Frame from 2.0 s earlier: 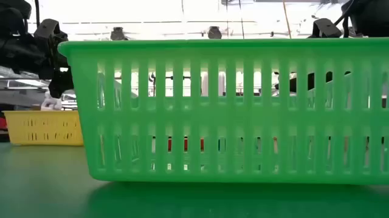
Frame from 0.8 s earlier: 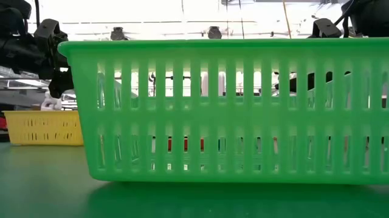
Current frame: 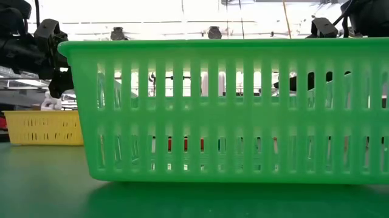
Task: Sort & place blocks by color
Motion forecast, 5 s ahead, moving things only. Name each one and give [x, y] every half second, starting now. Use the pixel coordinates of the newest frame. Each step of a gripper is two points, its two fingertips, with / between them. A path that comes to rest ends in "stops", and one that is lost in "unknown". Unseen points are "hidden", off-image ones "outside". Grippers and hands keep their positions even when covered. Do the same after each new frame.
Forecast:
right gripper: [274, 84]/[274, 86] [274, 84]/[274, 86] [272, 28]/[273, 28] [265, 13]/[267, 15] [262, 36]/[270, 41] [262, 66]/[275, 73] [263, 93]/[279, 97] [265, 119]/[283, 122] [265, 129]/[284, 132] [269, 138]/[287, 140] [274, 143]/[285, 144]

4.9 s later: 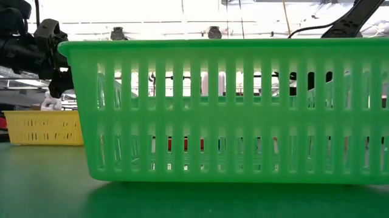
red arch block: hidden hidden [277, 98] [289, 51] [295, 23] hidden hidden hidden hidden hidden hidden
left gripper: [97, 91]/[97, 91] [97, 91]/[97, 91] [97, 91]/[97, 91] [99, 83]/[99, 83] [101, 72]/[101, 73] [101, 55]/[101, 59] [102, 40]/[102, 47] [104, 37]/[102, 44] [113, 42]/[106, 58] [109, 78]/[97, 85] [106, 114]/[87, 116]
right gripper: [274, 144]/[286, 145] [275, 142]/[284, 143] [270, 94]/[280, 99] [283, 50]/[291, 58] [291, 23]/[298, 34] outside outside outside [340, 64]/[351, 69] [281, 63]/[295, 70] [261, 78]/[275, 92]

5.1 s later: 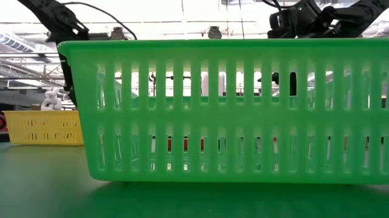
red block: hidden hidden hidden hidden hidden hidden hidden [73, 92] [63, 104] [65, 120] [67, 137]
left gripper: [106, 121]/[85, 122] [108, 137]/[89, 137] [111, 142]/[92, 142] [110, 144]/[95, 144] [109, 145]/[97, 145] [107, 139]/[95, 139] [98, 118]/[85, 118] [82, 96]/[69, 94] [73, 109]/[60, 107] [77, 114]/[65, 111] [105, 89]/[93, 93]
right gripper: [257, 81]/[271, 97] [254, 83]/[270, 101] [253, 83]/[270, 101] [253, 83]/[270, 101] [253, 83]/[270, 101] [250, 82]/[267, 99] [244, 72]/[256, 90] [238, 56]/[241, 73] [238, 56]/[239, 73] [237, 55]/[238, 72] [231, 42]/[232, 60]

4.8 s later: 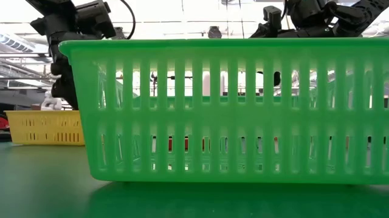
left gripper: [84, 115]/[74, 110] [137, 51]/[122, 68] [158, 14]/[156, 37] [164, 3]/[165, 26] [163, 1]/[166, 21] [161, 0]/[166, 16] [159, 0]/[165, 14] stops
right gripper: [235, 53]/[237, 71] [225, 24]/[224, 43] [212, 87]/[228, 97] [212, 116]/[234, 120] [209, 127]/[230, 130] [206, 134]/[226, 136] [206, 135]/[226, 138] [208, 131]/[228, 133] [212, 122]/[231, 125] [215, 125]/[233, 127] [218, 136]/[234, 137]

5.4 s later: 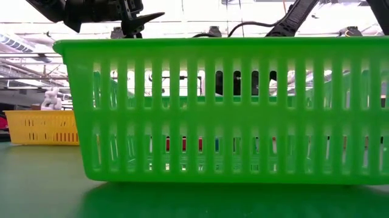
tan wooden block: hidden hidden [204, 70] [185, 34] hidden hidden hidden [152, 12] hidden hidden hidden
left gripper: [159, 0]/[165, 13] [162, 7]/[164, 23] [167, 20]/[162, 40] [168, 26]/[159, 48] [173, 40]/[162, 62] [170, 51]/[164, 62] [167, 56]/[165, 61] [161, 29]/[159, 36] outside outside outside
right gripper: [221, 144]/[235, 145] [215, 116]/[224, 118] [202, 69]/[209, 73] [185, 34]/[188, 39] [170, 56]/[174, 61] [170, 59]/[174, 64] [186, 53]/[198, 64] [247, 52]/[265, 61] [277, 65]/[296, 71] [271, 84]/[292, 90] [265, 100]/[285, 106]

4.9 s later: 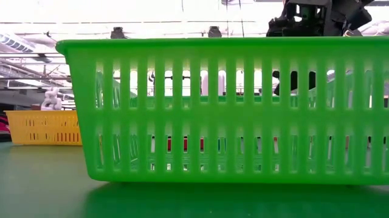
right gripper: [267, 100]/[288, 105] [254, 100]/[274, 107] [240, 100]/[261, 108] [231, 107]/[252, 114] [225, 117]/[246, 124] [220, 129]/[242, 134] [218, 143]/[241, 146] [217, 144]/[237, 145] [216, 137]/[232, 138] [214, 129]/[227, 131] [213, 124]/[222, 126]

